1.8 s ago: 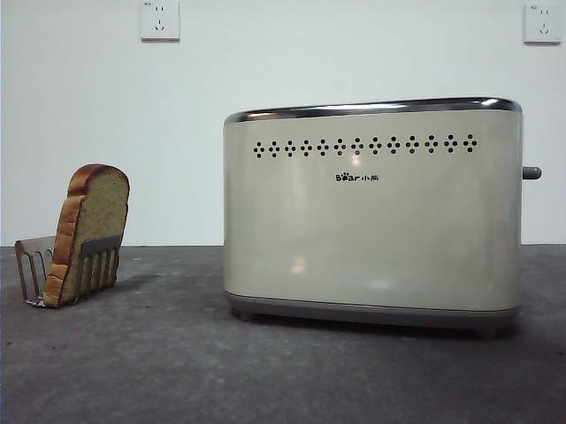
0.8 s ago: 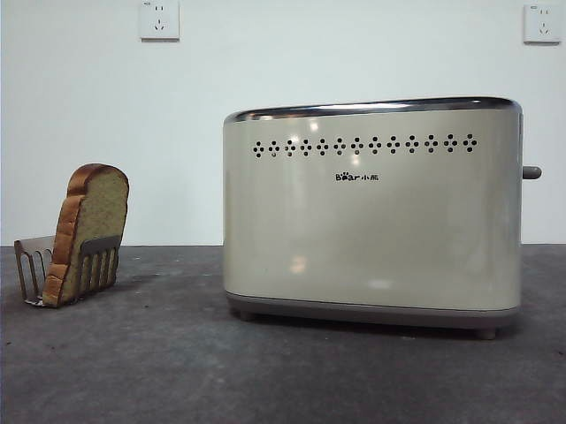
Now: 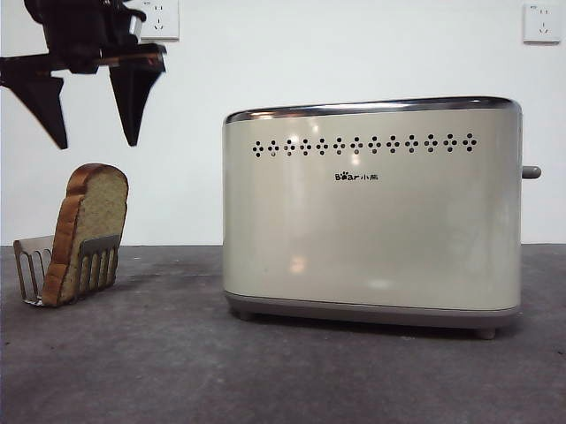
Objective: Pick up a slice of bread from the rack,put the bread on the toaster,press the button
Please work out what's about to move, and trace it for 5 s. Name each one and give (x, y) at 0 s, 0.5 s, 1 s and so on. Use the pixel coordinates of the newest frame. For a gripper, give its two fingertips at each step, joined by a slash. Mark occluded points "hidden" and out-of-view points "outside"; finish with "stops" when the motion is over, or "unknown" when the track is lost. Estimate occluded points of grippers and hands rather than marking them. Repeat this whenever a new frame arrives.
slice of bread: (88, 234) (88, 234) (88, 235) (86, 218) (94, 118) (154, 21) (263, 0) (325, 11) (343, 26) (349, 58) (350, 74)
left gripper: (64, 148)/(133, 145) (72, 185)/(144, 183) (87, 185)/(113, 184) (86, 170)/(98, 170) (86, 69)/(95, 70) outside outside outside outside outside (322, 26)/(319, 29)

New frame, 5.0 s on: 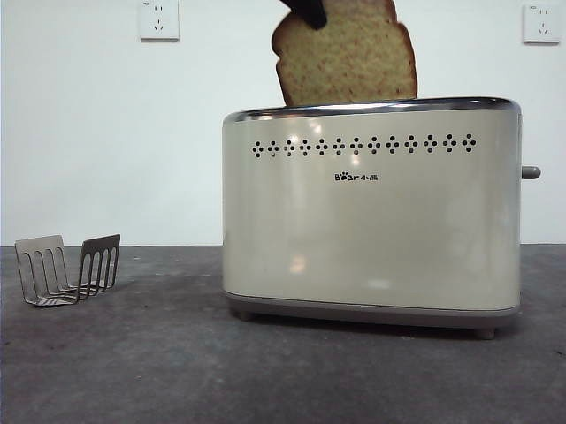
slice of bread: (350, 73) (352, 98) (358, 107) (369, 113) (371, 114) (371, 114) (371, 114) (371, 114) (371, 114) (372, 123) (372, 149)
gray toaster lever: (531, 173) (531, 173) (531, 173) (531, 173) (531, 173) (531, 173) (531, 173) (531, 173) (531, 173) (530, 182) (530, 208)
left gripper: (322, 25)/(318, 27) (328, 56)/(326, 59) (338, 59)/(331, 70) (332, 17)/(320, 20) outside outside outside outside outside outside outside
right gripper: outside outside outside outside outside (507, 13)/(511, 19) (511, 80)/(514, 85) (512, 114)/(514, 122) (522, 150)/(525, 155) (523, 169)/(526, 173) (521, 195)/(524, 199)

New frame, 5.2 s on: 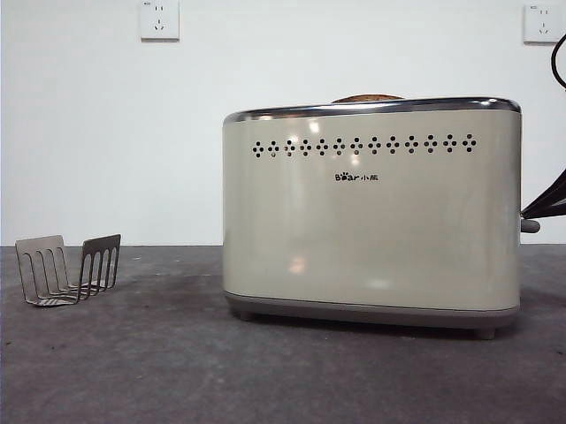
slice of bread: (371, 166) (371, 168) (371, 173) (371, 173) (370, 169) (370, 130) (370, 115) stops
gray toaster lever: (530, 226) (530, 233) (529, 238) (529, 238) (529, 229) (529, 189) (530, 173) stops
right gripper: (521, 213)/(524, 217) (523, 220)/(526, 224) (515, 220)/(518, 228) (515, 220)/(517, 228) (517, 216)/(520, 220) outside outside outside outside outside outside

